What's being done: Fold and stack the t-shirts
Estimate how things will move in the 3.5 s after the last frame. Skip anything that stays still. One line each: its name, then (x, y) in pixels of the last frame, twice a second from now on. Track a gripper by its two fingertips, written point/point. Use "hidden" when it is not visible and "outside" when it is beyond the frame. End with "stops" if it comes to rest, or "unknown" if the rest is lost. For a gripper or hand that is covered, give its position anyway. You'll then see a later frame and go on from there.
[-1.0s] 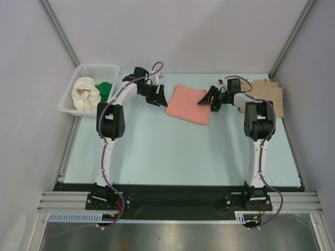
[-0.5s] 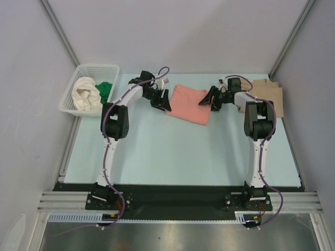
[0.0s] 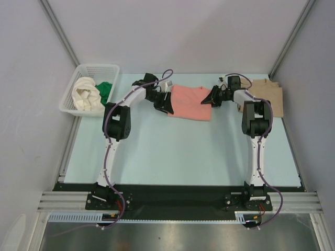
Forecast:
folded pink t-shirt: (190, 103) (195, 98) (216, 102) (237, 98) (254, 93) (264, 91) (264, 94) (264, 95)
robot's left gripper: (170, 113)/(174, 114) (166, 108)/(173, 109) (161, 96)/(168, 99) (166, 94)/(172, 97) (173, 97)/(179, 100) (174, 98)/(180, 101) (172, 98)/(178, 101) (155, 82)/(169, 87)
robot's right gripper: (202, 104)/(203, 105) (204, 95)/(205, 96) (226, 98)/(226, 98) (248, 93)/(249, 92) (266, 86)/(267, 85) (276, 82)/(277, 82) (270, 82)/(287, 80) (225, 77)/(242, 75)

